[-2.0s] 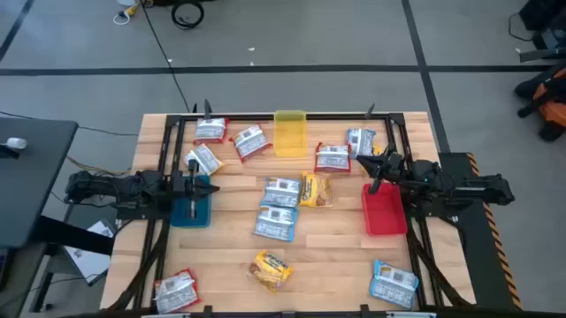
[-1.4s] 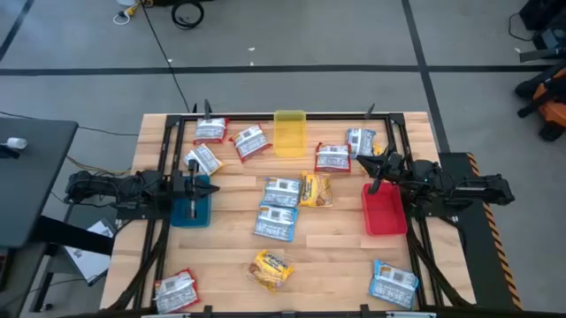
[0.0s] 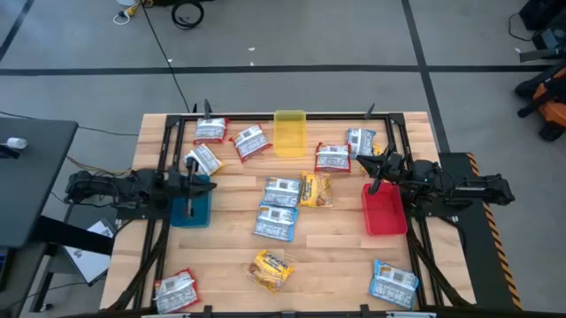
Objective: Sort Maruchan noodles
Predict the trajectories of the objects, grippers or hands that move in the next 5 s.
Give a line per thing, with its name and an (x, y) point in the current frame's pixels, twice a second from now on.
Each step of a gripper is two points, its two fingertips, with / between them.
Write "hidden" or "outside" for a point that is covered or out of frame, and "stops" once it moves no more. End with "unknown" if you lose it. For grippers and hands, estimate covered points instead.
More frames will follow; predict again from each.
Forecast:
red Maruchan noodle packet: (176, 292) (176, 292) (176, 292) (176, 292) (176, 292) (177, 292) (208, 274) (214, 236) (210, 200) (256, 143) (276, 147)
robot's left gripper: (218, 186)/(218, 186) (227, 207)/(227, 208) (186, 250)/(187, 252) (162, 291)/(168, 302) (172, 277)/(176, 289) (177, 283)/(177, 286) (196, 275)/(196, 275) (217, 214)/(217, 214) (213, 181)/(213, 181) (254, 136)/(254, 136) (269, 145)/(269, 145)
robot's right gripper: (356, 157)/(356, 155) (356, 157)/(356, 155) (356, 157)/(356, 155) (356, 157)/(356, 155) (356, 157)/(356, 155) (367, 145)/(367, 144) (362, 145)/(362, 145) (298, 161)/(298, 160) (260, 172)/(262, 153) (273, 165)/(272, 145) (293, 163)/(283, 153)

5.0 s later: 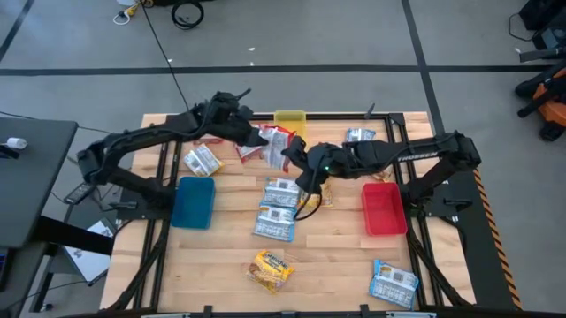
red Maruchan noodle packet: (276, 147) (279, 149) (280, 149) (281, 146) (282, 141) (287, 120) (285, 117) (289, 117) (293, 117) (295, 120) (295, 126)
robot's left gripper: (269, 145)/(269, 145) (272, 146)/(272, 146) (276, 143)/(276, 143) (268, 124)/(270, 124) (240, 99)/(241, 103) (239, 113)/(239, 119) (240, 115)/(241, 121) (244, 115)/(248, 121) (260, 128)/(266, 132) (264, 136)/(270, 141) (267, 139)/(272, 144)
robot's right gripper: (293, 163)/(283, 153) (294, 154)/(283, 147) (287, 154)/(282, 149) (284, 153)/(283, 149) (287, 136)/(287, 132) (291, 123)/(292, 120) (288, 120)/(289, 118) (294, 115)/(295, 112) (298, 115)/(299, 112) (298, 119)/(299, 116) (300, 122)/(300, 119)

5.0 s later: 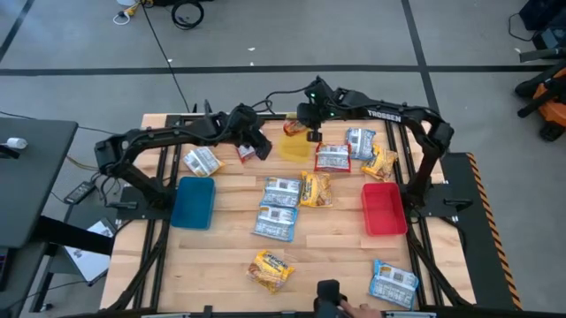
robot's left gripper: (267, 139)/(272, 144) (274, 147)/(278, 153) (266, 128)/(271, 133) (270, 143)/(274, 147) (279, 147)/(283, 151) (270, 125)/(274, 128) (269, 129)/(274, 132) (265, 138)/(271, 142) (277, 144)/(282, 148) (272, 142)/(277, 146) (265, 132)/(271, 136)
robot's right gripper: (300, 122)/(300, 119) (297, 118)/(298, 116) (295, 120)/(296, 118) (296, 119)/(297, 117) (301, 113)/(303, 111) (297, 115)/(300, 112) (298, 112)/(305, 105) (314, 128)/(319, 119) (291, 139)/(298, 134) (293, 137)/(300, 133) (289, 134)/(297, 130)

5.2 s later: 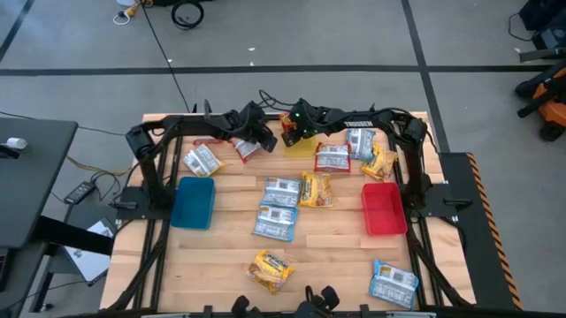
red Maruchan noodle packet: (333, 157) (333, 157) (333, 157) (333, 157) (333, 157) (333, 157) (334, 158) (331, 152) (316, 142) (309, 138) (304, 136)
robot's left gripper: (268, 138)/(274, 142) (278, 146)/(284, 150) (275, 143)/(280, 147) (264, 142)/(269, 147) (272, 151)/(277, 157) (277, 156)/(281, 163) (275, 156)/(280, 162) (277, 156)/(282, 163) (277, 162)/(280, 169) (278, 158)/(282, 165) (275, 157)/(279, 164)
robot's right gripper: (289, 136)/(297, 132) (285, 131)/(293, 129) (283, 129)/(291, 128) (295, 128)/(303, 123) (333, 166)/(333, 155) (341, 170)/(340, 161) (340, 166)/(340, 166) (337, 155)/(337, 155) (318, 139)/(318, 139) (299, 136)/(299, 136) (304, 137)/(304, 137)

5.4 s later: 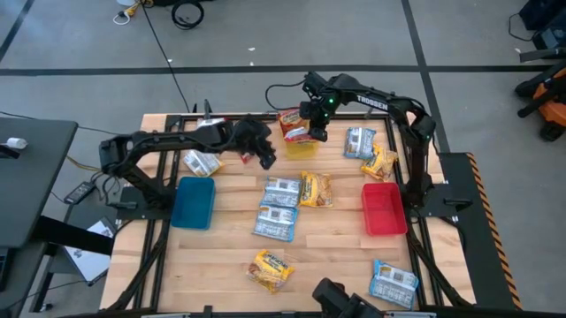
red Maruchan noodle packet: (301, 133) (295, 124) (292, 123) (295, 134) (292, 137) (291, 139) (291, 136) (292, 128) stops
robot's left gripper: (271, 143)/(276, 150) (275, 134)/(280, 140) (276, 139)/(280, 145) (276, 146)/(281, 151) (273, 144)/(278, 149) (253, 141)/(258, 146) (245, 136)/(251, 142) (245, 139)/(250, 145) (246, 147)/(252, 153) (249, 148)/(256, 158) (248, 149)/(254, 159)
robot's right gripper: (308, 135)/(308, 135) (303, 126)/(303, 126) (298, 113)/(299, 111) (297, 114)/(298, 111) (298, 144)/(300, 142) (299, 145)/(299, 144) (289, 141)/(289, 140) (293, 125)/(293, 125) (295, 112)/(296, 112) (296, 100)/(302, 96) (302, 101)/(307, 96)

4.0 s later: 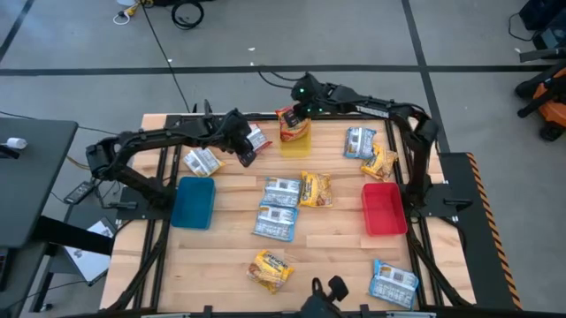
red Maruchan noodle packet: (250, 143) (249, 142) (249, 141) (244, 139) (246, 141) (253, 145) (265, 157) (275, 168) (281, 160) (287, 146) (293, 133)
robot's left gripper: (246, 147)/(252, 153) (249, 148)/(256, 158) (248, 149)/(254, 159) (243, 152)/(243, 153) (241, 138)/(241, 138) (248, 139)/(248, 139) (263, 155)/(263, 155) (279, 163)/(279, 163) (282, 164)/(282, 164) (271, 144)/(274, 147) (239, 117)/(246, 121)
robot's right gripper: (295, 112)/(296, 112) (296, 100)/(302, 96) (302, 101)/(307, 96) (291, 105)/(295, 99) (291, 121)/(294, 114) (285, 151)/(283, 141) (280, 169)/(277, 148) (283, 175)/(281, 154) (281, 174)/(281, 162) (289, 168)/(288, 158) (299, 137)/(301, 128)

